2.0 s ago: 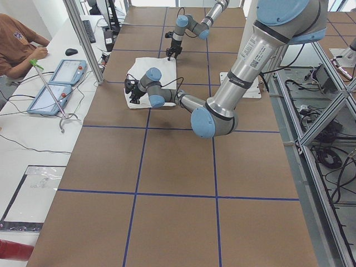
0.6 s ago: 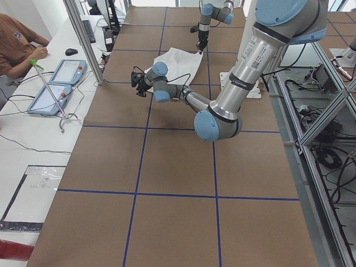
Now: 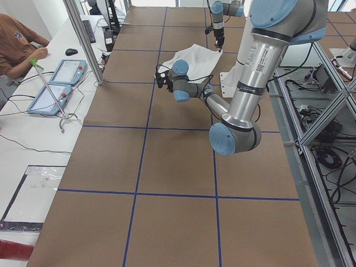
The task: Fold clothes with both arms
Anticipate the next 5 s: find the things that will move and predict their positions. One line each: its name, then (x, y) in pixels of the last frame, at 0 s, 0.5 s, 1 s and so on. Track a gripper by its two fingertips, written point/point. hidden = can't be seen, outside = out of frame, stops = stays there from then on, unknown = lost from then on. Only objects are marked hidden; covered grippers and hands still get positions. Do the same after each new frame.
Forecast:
white shirt: (189, 66) (190, 66) (190, 67) (190, 67) (187, 70) (183, 72) (179, 75) (172, 77) (166, 79) stops
robot's left gripper: (169, 88)/(167, 83) (189, 92)/(184, 82) (194, 95)/(190, 86) (192, 95)/(189, 88) (187, 91)/(186, 90) (174, 91)/(174, 91) (146, 89)/(146, 89) (133, 87)/(133, 87) (127, 86)/(127, 86) (127, 86)/(127, 78) (129, 84)/(128, 75)
robot's right gripper: (220, 52)/(221, 52) (216, 49)/(219, 47) (200, 49)/(207, 47) (198, 50)/(205, 47) (197, 49)/(204, 47) (197, 49)/(204, 47) (196, 49)/(203, 47) (193, 48)/(200, 47) (190, 50)/(197, 49) (191, 56)/(198, 55) (190, 63)/(197, 61)

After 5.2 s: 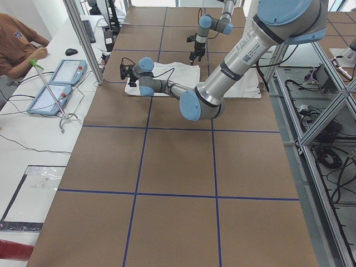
robot's left gripper: (129, 84)/(128, 75) (129, 85)/(129, 76) (130, 85)/(129, 76) (131, 86)/(130, 77) (131, 87)/(130, 79) (132, 89)/(132, 80) (136, 86)/(135, 77) (159, 87)/(156, 79) (188, 92)/(183, 85) (202, 96)/(197, 89) (201, 93)/(199, 91)

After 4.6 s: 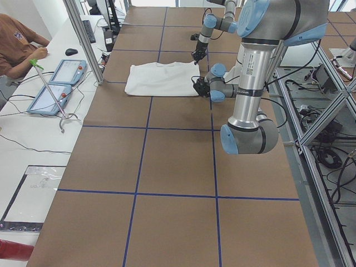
white shirt: (164, 80) (164, 80) (165, 79) (169, 78) (173, 77) (174, 76) (169, 76) (164, 76) stops
robot's left gripper: (202, 96)/(197, 89) (200, 92)/(199, 92) (200, 90)/(200, 90) (209, 79)/(209, 79) (209, 67)/(209, 67) (180, 69)/(180, 69) (158, 73)/(158, 73) (148, 78)/(148, 78) (140, 82)/(139, 78) (132, 88)/(130, 81) (130, 107)/(131, 99)
robot's right gripper: (195, 65)/(195, 65) (195, 65)/(195, 65) (197, 65)/(197, 65) (209, 59)/(210, 59) (204, 49)/(205, 49) (182, 49)/(183, 49) (172, 52)/(172, 52) (162, 57)/(163, 57) (150, 59)/(154, 58) (142, 49)/(150, 45) (149, 36)/(155, 32)

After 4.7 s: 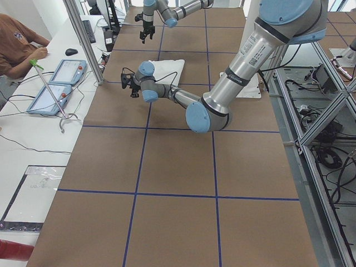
robot's left gripper: (132, 96)/(131, 88) (126, 119)/(128, 111) (112, 150)/(121, 137) (107, 174)/(121, 158) (129, 188)/(141, 171) (131, 175)/(144, 159) (133, 167)/(145, 152) (136, 168)/(148, 153) (135, 166)/(148, 151) (137, 168)/(148, 152) (137, 169)/(148, 152)
robot's right gripper: (144, 44)/(151, 40) (156, 28)/(160, 24) (166, 16)/(167, 11) (169, 8)/(170, 3) stops

